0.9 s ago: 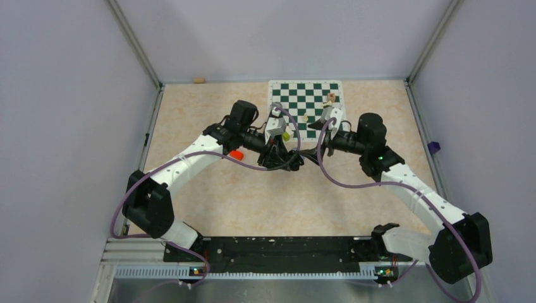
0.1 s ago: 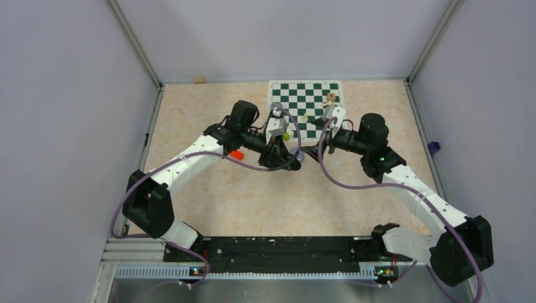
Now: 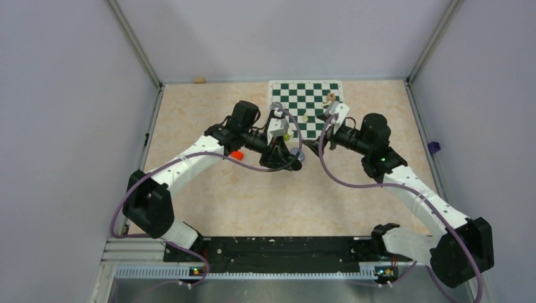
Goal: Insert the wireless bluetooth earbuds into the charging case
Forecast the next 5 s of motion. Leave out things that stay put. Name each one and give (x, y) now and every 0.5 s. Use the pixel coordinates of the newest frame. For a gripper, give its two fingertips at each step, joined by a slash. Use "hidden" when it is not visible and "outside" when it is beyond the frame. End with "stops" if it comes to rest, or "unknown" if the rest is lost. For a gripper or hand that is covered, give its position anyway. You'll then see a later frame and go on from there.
black earbud charging case: (295, 165) (306, 172) (313, 160) (320, 162) (325, 164) (326, 164) (325, 162) (325, 160) (326, 161) (328, 162) (332, 164)
robot's left gripper: (294, 163)/(293, 169) (305, 172)/(304, 177) (312, 160)/(314, 165) (321, 160)/(324, 164) (323, 167)/(327, 170) (323, 164)/(327, 166) (321, 160)/(325, 163) (320, 162)/(325, 166) (319, 162)/(325, 165) (317, 159)/(327, 166) (323, 163)/(332, 170)
robot's right gripper: (302, 139)/(317, 116) (335, 109)/(362, 100) (347, 102)/(376, 98) stops

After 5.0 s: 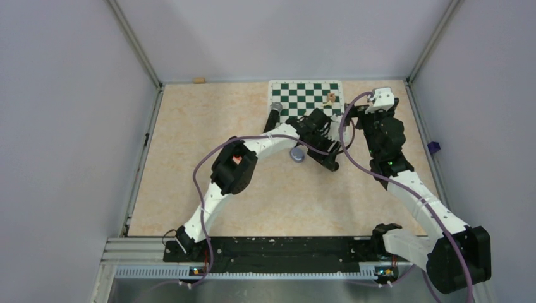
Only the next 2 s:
robot's left gripper: (323, 163)/(333, 170) (312, 148)/(328, 159) (221, 91)/(244, 97) (177, 125)/(201, 127) (164, 134)/(193, 140)
robot's right gripper: (347, 103)/(376, 100) (347, 103)/(375, 100) (348, 100)/(376, 98) (356, 96)/(388, 88) (366, 137)/(399, 127)

